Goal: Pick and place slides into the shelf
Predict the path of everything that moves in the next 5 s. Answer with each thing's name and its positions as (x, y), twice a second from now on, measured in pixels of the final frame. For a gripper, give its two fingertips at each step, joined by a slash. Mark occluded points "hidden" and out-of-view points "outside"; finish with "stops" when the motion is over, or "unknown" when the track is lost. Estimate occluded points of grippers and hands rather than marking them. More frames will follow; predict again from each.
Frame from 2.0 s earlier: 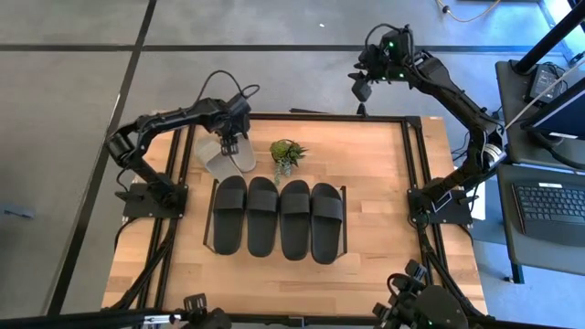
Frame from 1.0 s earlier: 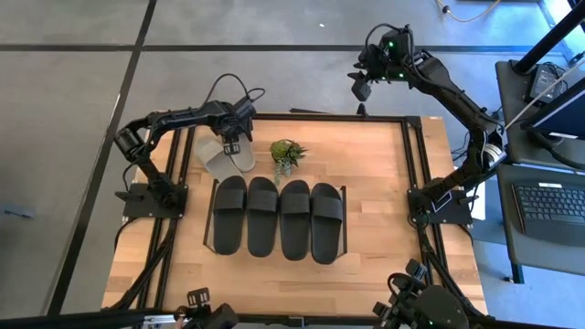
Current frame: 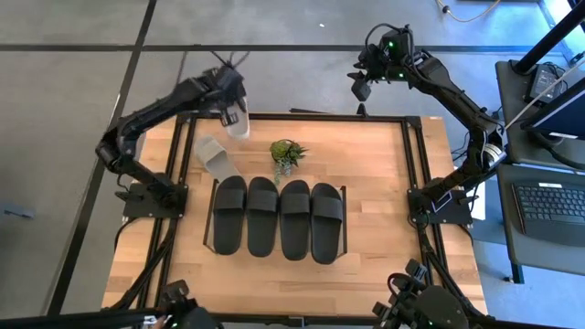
white slide sandal: (235, 113) (244, 132) (253, 151) (275, 227) (292, 280) (296, 300) (296, 306) (290, 298) (289, 297) (287, 296) (283, 290)
robot's left gripper: (228, 97)/(228, 97) (231, 83)/(231, 84) (250, 127)/(250, 127) (274, 207)/(274, 207) (291, 275)/(291, 275) (292, 302)/(292, 302) (281, 291)/(281, 291) (279, 276)/(279, 276) (279, 275)/(280, 277) (280, 276)/(281, 278) (306, 327)/outside
robot's right gripper: (348, 75)/(353, 67) (348, 76)/(354, 68) (350, 86)/(355, 79) (357, 103)/(362, 97) (352, 106)/(356, 100) stops

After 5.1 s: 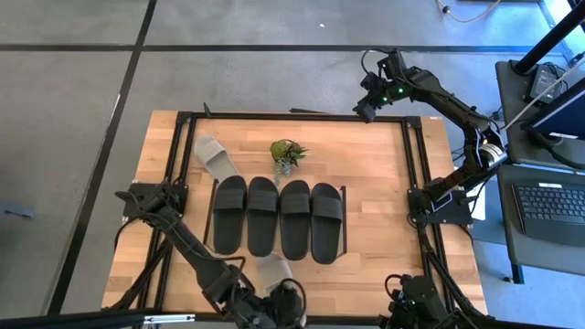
white slide sandal: (282, 289) (279, 285) (277, 282) (271, 280) (271, 280) (271, 281) (271, 281) (271, 281) (272, 280) (274, 277) (276, 273)
robot's left gripper: outside outside outside (263, 311)/(264, 312) (273, 322)/(273, 324) (271, 322)/(271, 324) (269, 327)/(269, 327) (260, 312)/(261, 314) (258, 286)/(259, 288) (258, 264)/(259, 266) (254, 268)/(255, 270)

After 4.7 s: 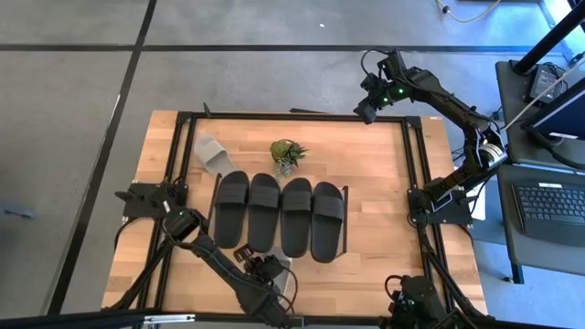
white slide sandal: (276, 273) (276, 273) (276, 273) (276, 273) (277, 264) (278, 245) (277, 231) stops
robot's left gripper: (260, 261)/(261, 262) (252, 279)/(253, 281) (274, 309)/(275, 311) (271, 315)/(271, 317) (272, 302)/(272, 304) (279, 276)/(279, 278) (278, 262)/(278, 264) (271, 280)/(272, 282) (265, 271)/(265, 273) (243, 167)/(244, 169) (205, 109)/(207, 111)

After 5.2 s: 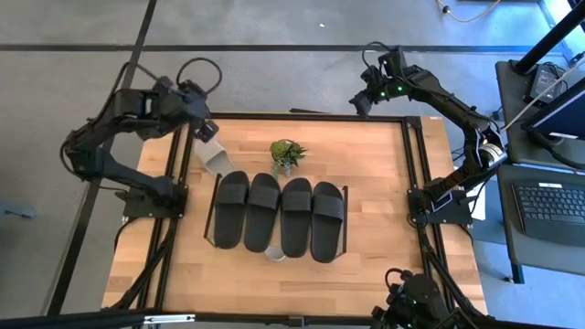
white slide sandal: (218, 162) (218, 162) (218, 162) (218, 162) (218, 162) (218, 162) (218, 162) (219, 161) (220, 154) (225, 134) (237, 155)
robot's left gripper: (201, 101)/(203, 102) (194, 94)/(205, 102) (195, 118)/(205, 127) (198, 142)/(207, 150) (204, 154)/(214, 161) (206, 156)/(216, 162) (202, 156)/(210, 161) (204, 159)/(208, 161) (207, 152)/(207, 152) (209, 121)/(209, 121) (220, 111)/(220, 111)

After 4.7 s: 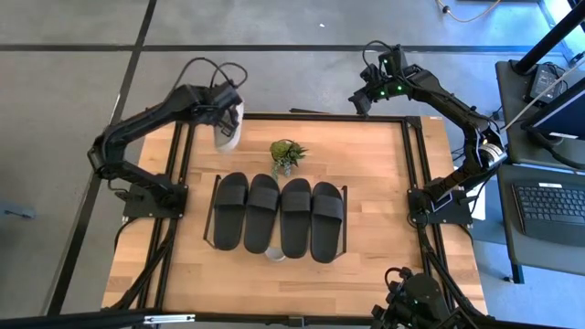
white slide sandal: (229, 123) (243, 177) (257, 235) (271, 313) (260, 310) (251, 306) (251, 303) (252, 302) stops
robot's left gripper: (214, 113)/(214, 113) (232, 125)/(232, 125) (257, 217)/(257, 217) (263, 294)/(263, 294) (240, 312)/(241, 312) (233, 294)/(233, 294) (233, 287)/(233, 287) (236, 290)/(236, 290) (232, 286)/(232, 286) stops

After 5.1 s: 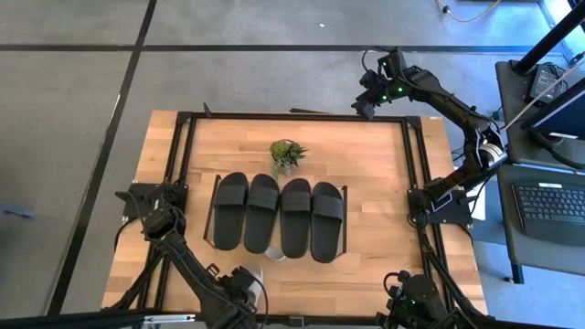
white slide sandal: (250, 298) (255, 290) (254, 285) (251, 283) (251, 283) (250, 283) (250, 282) (247, 274) (240, 257) (232, 242) (229, 234)
robot's left gripper: (229, 285)/(232, 288) (241, 277)/(244, 280) (238, 283)/(241, 287) (235, 282)/(242, 289) (245, 314)/(251, 324) outside outside (254, 325)/outside (256, 294)/(260, 303) (235, 270)/(239, 278) (225, 263)/(230, 271)
robot's right gripper: (352, 106)/(356, 101) (352, 106)/(356, 101) (352, 106)/(356, 100) (352, 106)/(356, 100) (352, 106)/(356, 100) (352, 108)/(356, 102) (351, 124)/(355, 118) (350, 117)/(353, 111) stops

